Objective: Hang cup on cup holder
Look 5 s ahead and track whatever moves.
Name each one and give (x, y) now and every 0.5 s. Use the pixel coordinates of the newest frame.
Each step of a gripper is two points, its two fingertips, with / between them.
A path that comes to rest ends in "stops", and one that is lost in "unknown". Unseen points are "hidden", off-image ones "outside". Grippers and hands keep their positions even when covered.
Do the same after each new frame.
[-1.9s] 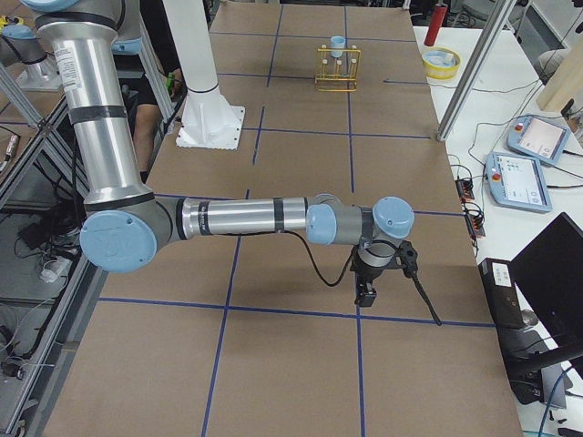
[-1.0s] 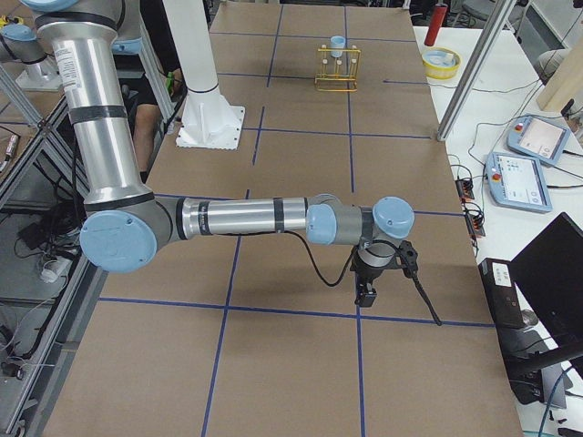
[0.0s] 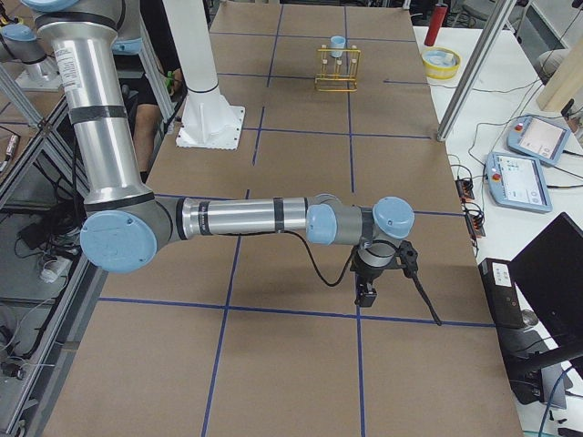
robot's left gripper: outside (334, 9)/(336, 18) (327, 17)/(330, 25) (326, 25)/(330, 32) (325, 33)/(331, 40) (327, 39)/(333, 46) (329, 41)/(335, 48) (332, 42)/(338, 49) (333, 45)/(340, 52) stops

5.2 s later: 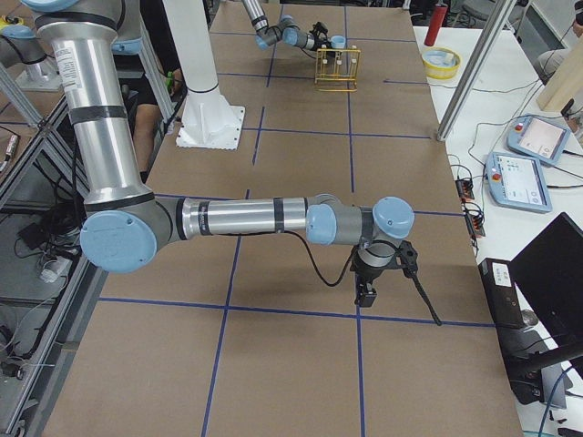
light blue cup: (337, 46) (337, 46) (338, 46) (341, 40) (346, 30) (345, 17) (343, 6) (340, 2) (337, 1) (335, 2) (331, 8)
robot's left gripper: (333, 48)/(339, 56) (333, 48)/(339, 56) (334, 48)/(340, 56) (338, 45)/(343, 51) (344, 34)/(349, 38) (343, 21)/(346, 21) (343, 13)/(347, 5) (341, 8)/outside (338, 7)/outside (336, 12)/outside (331, 21)/(335, 8)

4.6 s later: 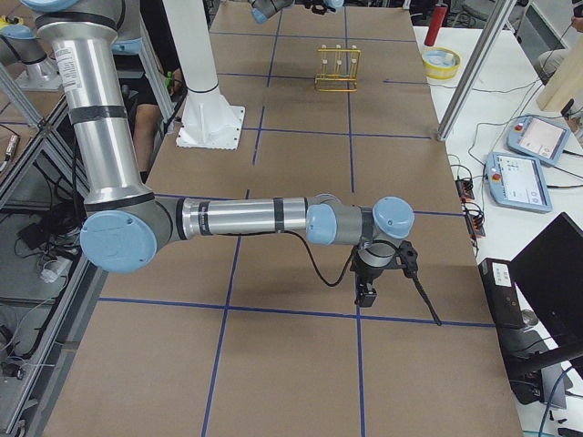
light blue cup: (334, 2) (331, 9) (328, 16) (324, 23) (324, 28) (324, 33) (324, 36) (324, 38) (324, 39) (323, 53) (322, 55)
robot's left gripper: (335, 13)/outside (330, 22)/(335, 8) (328, 27)/(331, 15) (327, 28)/(328, 19) (326, 34)/(328, 25) (326, 37)/(328, 29) (326, 41)/(328, 32) (326, 43)/(328, 33) (326, 44)/(328, 35) (324, 46)/(327, 34) (325, 41)/(327, 29)

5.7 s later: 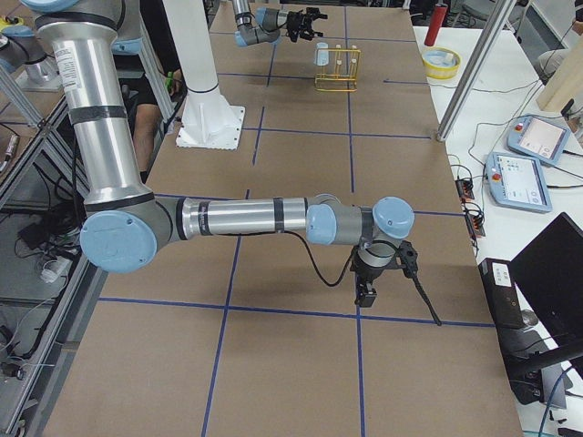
robot's left gripper: (323, 37)/(327, 20) (329, 29)/(334, 9) (341, 15)/outside (353, 1)/outside outside outside outside outside outside outside outside

